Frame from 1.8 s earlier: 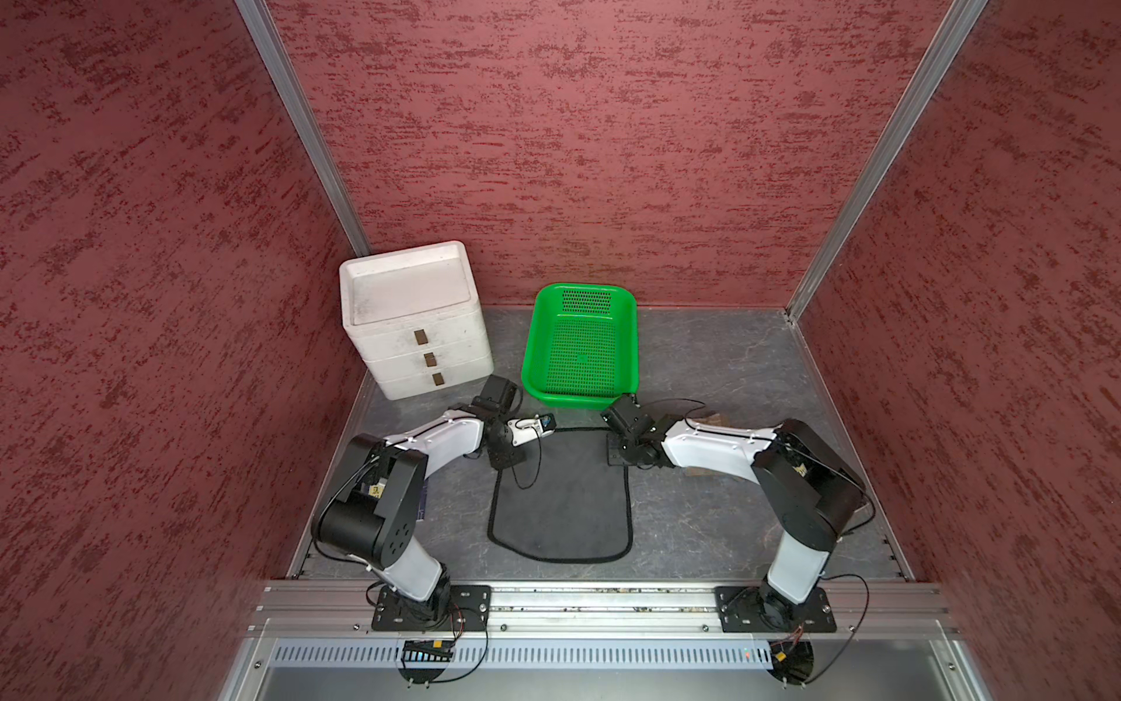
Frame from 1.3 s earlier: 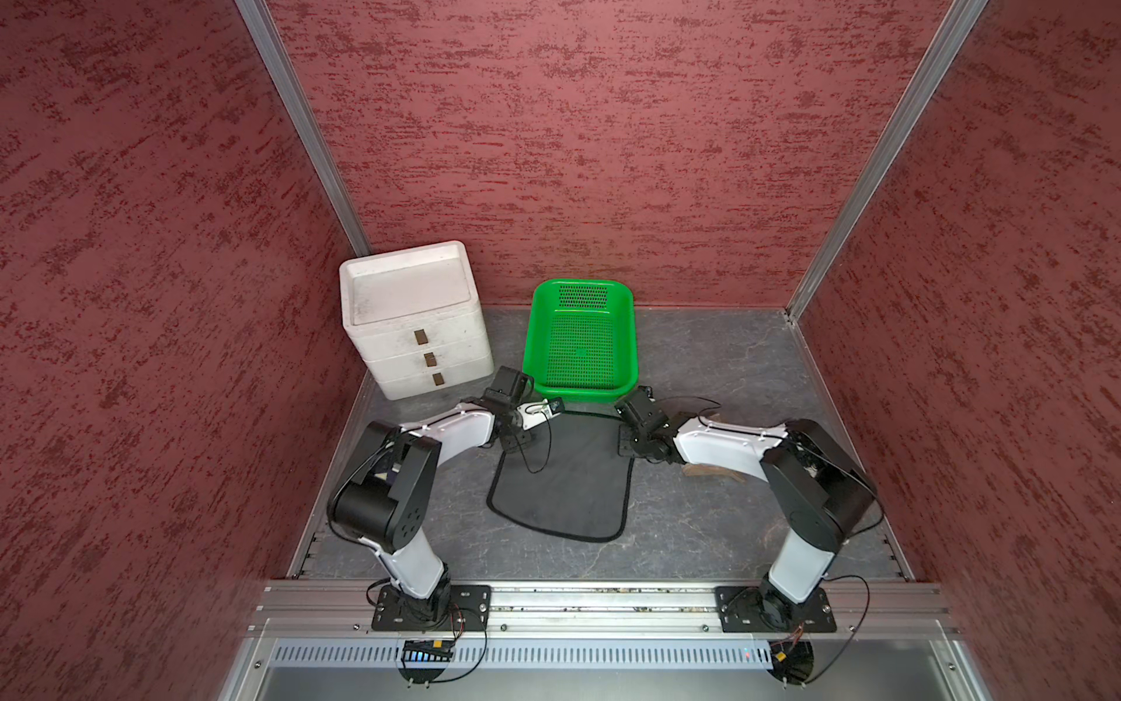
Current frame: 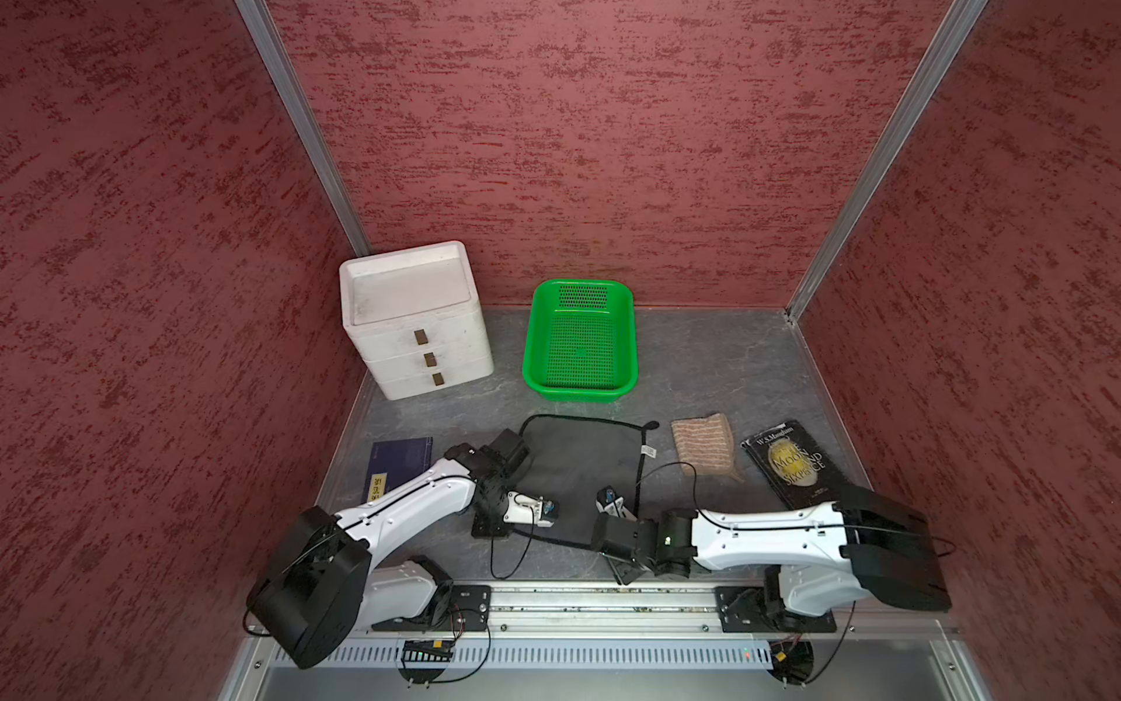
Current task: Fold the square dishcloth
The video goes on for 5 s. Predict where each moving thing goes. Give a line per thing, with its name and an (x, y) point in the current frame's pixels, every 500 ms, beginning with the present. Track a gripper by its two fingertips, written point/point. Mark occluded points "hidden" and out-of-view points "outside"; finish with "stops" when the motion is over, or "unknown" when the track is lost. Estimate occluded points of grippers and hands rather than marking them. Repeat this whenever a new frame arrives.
robot's left gripper: (509, 522)/(506, 534) (504, 526)/(504, 529) (499, 527)/(499, 528) (494, 533)/(493, 534) (495, 501)/(495, 503) (525, 449)/(526, 451) (533, 437)/(533, 438) (523, 417)/(529, 445) (530, 449)/(532, 475) (529, 448)/(531, 472) (530, 441)/(532, 465)
robot's right gripper: (609, 561)/(632, 544) (604, 563)/(625, 544) (601, 558)/(616, 543) (615, 553)/(616, 552) (615, 537)/(615, 536) (626, 504)/(627, 503) (628, 487)/(633, 484) (623, 479)/(649, 472) (610, 483)/(631, 480) (631, 483)/(632, 483) (645, 487)/(653, 486)

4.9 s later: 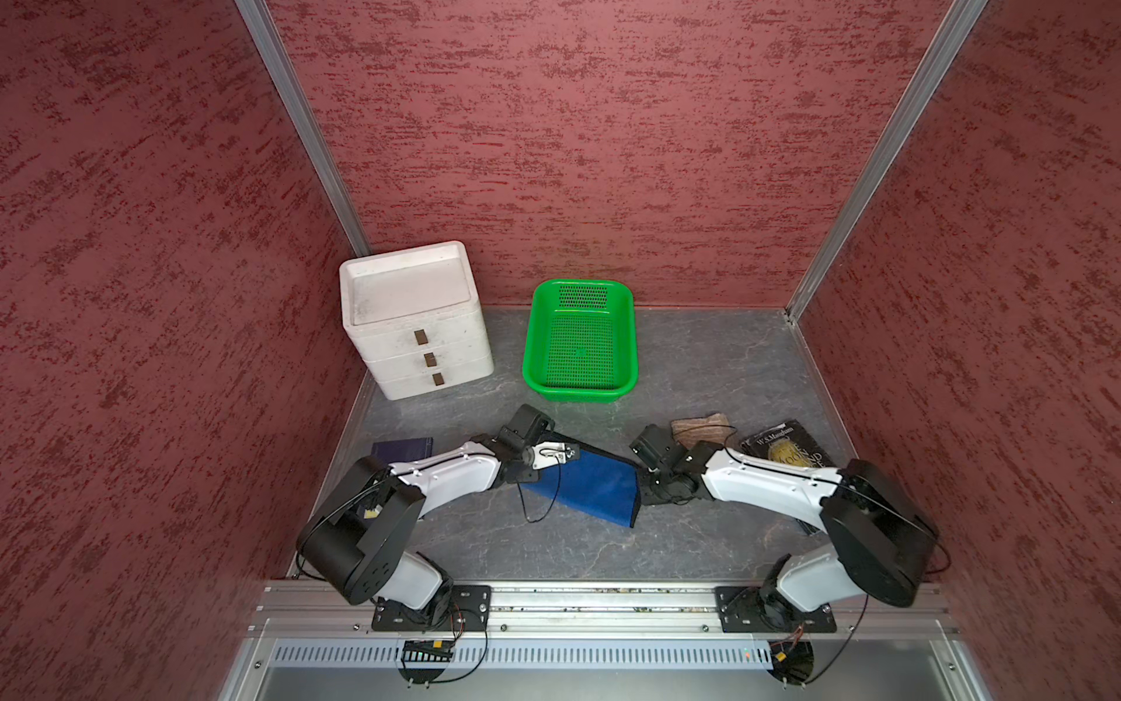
blue and grey dishcloth: (587, 480) (585, 482) (587, 482) (601, 496) (611, 489) (611, 481) (620, 472) (627, 473) (634, 475) (617, 487) (582, 499)
robot's left gripper: (531, 441)/(532, 465) (529, 431)/(533, 458) (521, 444)/(524, 469) (549, 422)/(551, 446) (561, 413)/(563, 439) (591, 502)/(582, 536) (603, 520)/(591, 554) (607, 526)/(594, 558) (618, 511)/(611, 532) (578, 536)/(576, 540) (564, 537)/(563, 541)
robot's right gripper: (645, 491)/(651, 490) (627, 468)/(634, 467) (627, 491)/(628, 491) (634, 536)/(637, 535) (606, 487)/(609, 486) (597, 457)/(597, 457) (618, 453)/(618, 453) (630, 457)/(630, 457) (630, 457)/(630, 457) (623, 474)/(628, 474) (596, 513)/(602, 513)

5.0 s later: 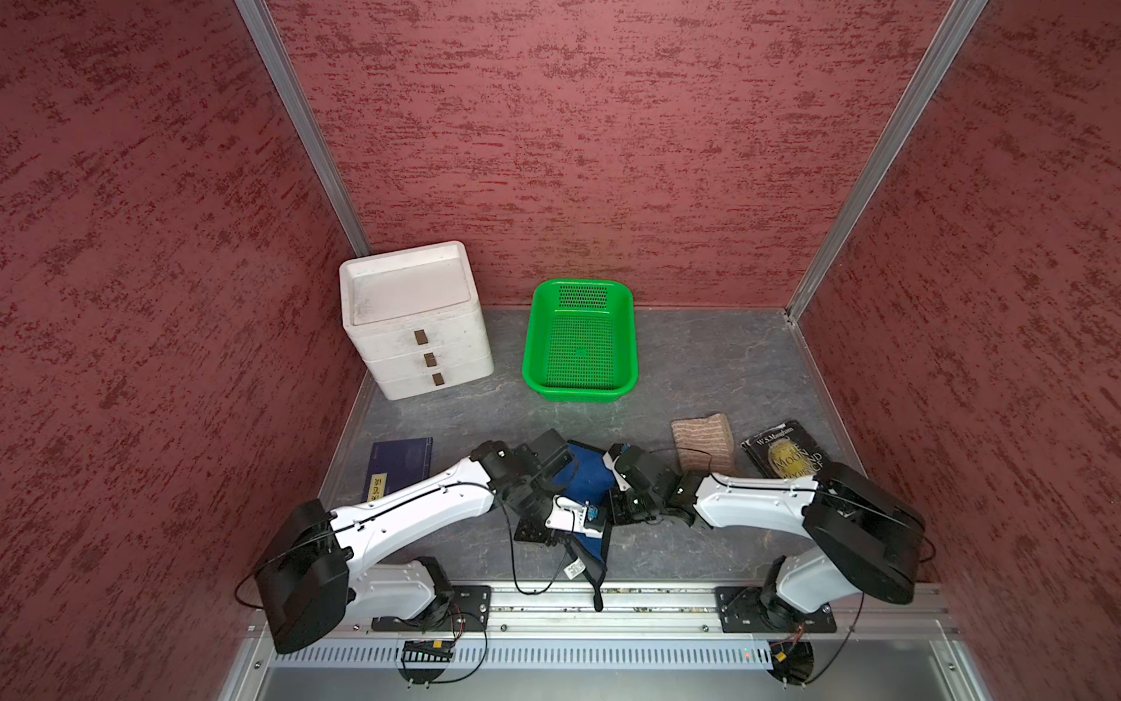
blue and grey dishcloth: (582, 499) (585, 488) (588, 477) stops
robot's left gripper: (564, 537)/(563, 541) (564, 496)/(564, 500) (572, 460)/(573, 467) (572, 434)/(580, 463) (570, 430)/(574, 446) (572, 433)/(577, 449) (515, 389)/(533, 419) (472, 418)/(496, 440) (471, 430)/(495, 451) (468, 428)/(493, 449) (466, 417)/(499, 436)
robot's right gripper: (596, 513)/(602, 513) (614, 468)/(619, 468) (619, 473)/(623, 474) (636, 458)/(643, 459) (604, 473)/(613, 474) (600, 476)/(606, 477) (569, 479)/(575, 479) (558, 483)/(564, 483) (554, 493)/(562, 492) (536, 477)/(546, 476) (560, 430)/(594, 421)

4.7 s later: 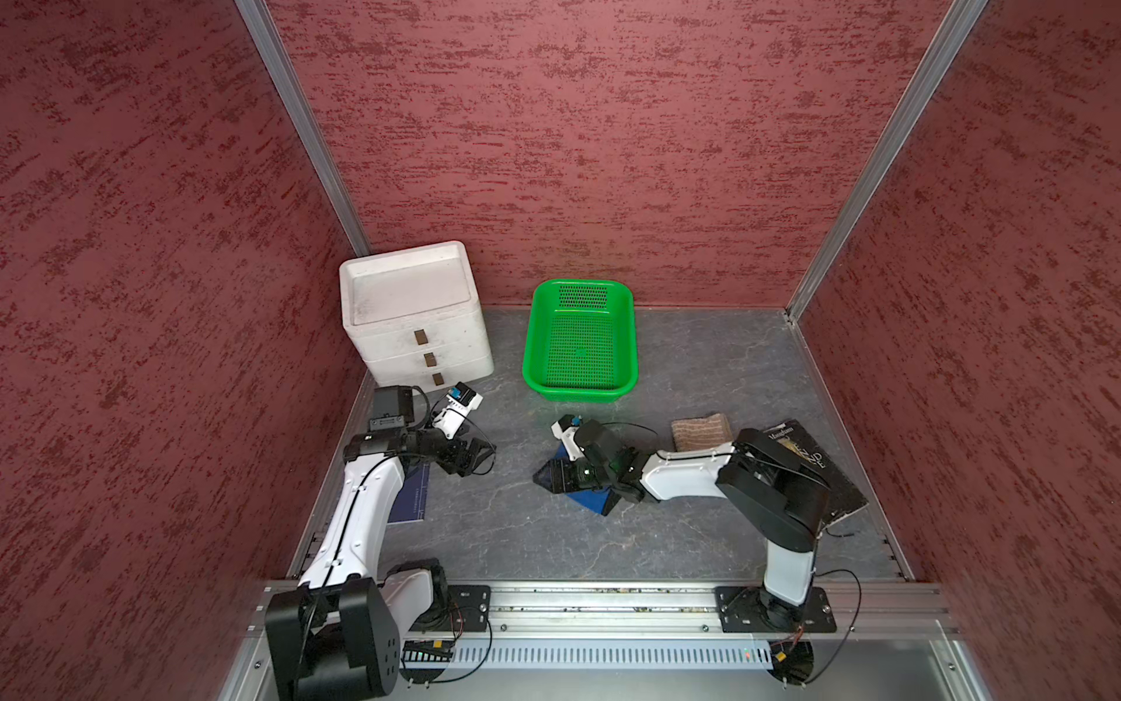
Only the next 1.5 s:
robot's left gripper: (469, 429)/(494, 449) (466, 409)/(501, 423) (465, 406)/(502, 417) (459, 405)/(498, 413)
robot's right gripper: (535, 476)/(549, 474) (641, 375)/(682, 375) (742, 415)/(789, 427) (720, 405)/(764, 410)

